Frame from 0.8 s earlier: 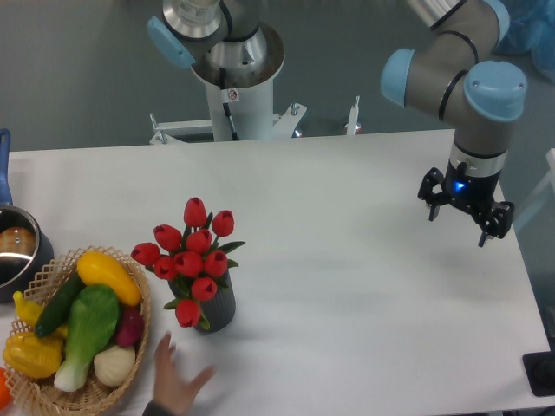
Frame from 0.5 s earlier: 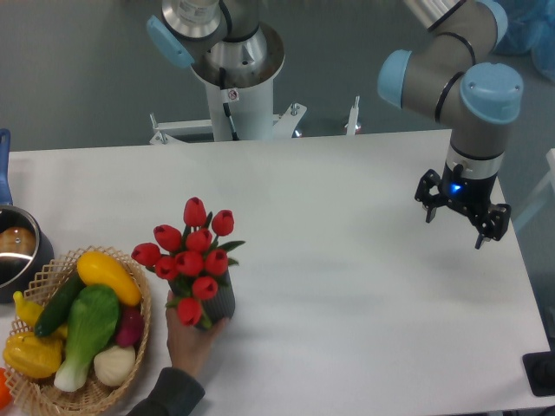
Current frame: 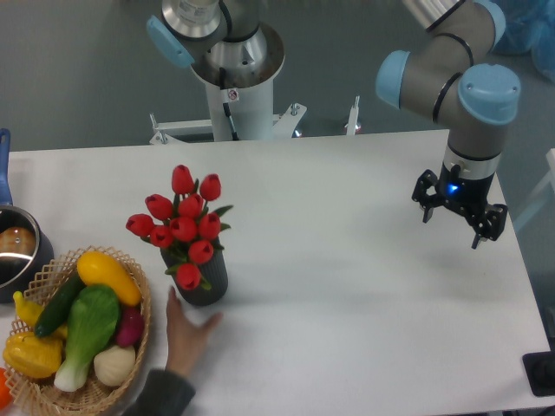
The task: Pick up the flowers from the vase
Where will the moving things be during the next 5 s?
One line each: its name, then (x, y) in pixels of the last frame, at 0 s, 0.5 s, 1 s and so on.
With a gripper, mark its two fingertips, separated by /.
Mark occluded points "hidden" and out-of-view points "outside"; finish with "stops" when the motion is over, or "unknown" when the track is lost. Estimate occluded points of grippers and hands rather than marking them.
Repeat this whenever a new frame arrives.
red tulip bouquet: (182, 228) (182, 228) (182, 228) (182, 228) (182, 228) (181, 228) (176, 231) (170, 232) (182, 211) (197, 188) (227, 161)
gripper: (476, 242)/(430, 218) (445, 244)/(402, 220) (393, 242)/(350, 218) (312, 253)/(271, 221) (256, 257)/(220, 219) (218, 244)/(185, 203) (192, 239)/(176, 217) (184, 227)/(184, 227) (188, 208)/(188, 208) (211, 185)/(211, 185) (236, 158)/(236, 158)

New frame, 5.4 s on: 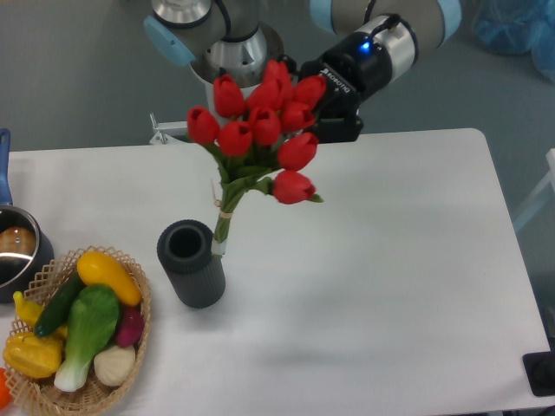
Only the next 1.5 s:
red tulip bouquet: (255, 141) (321, 163) (381, 209) (402, 225)
gripper: (264, 137)/(264, 137) (329, 155)/(329, 155) (385, 201)/(385, 201) (418, 217)/(418, 217)

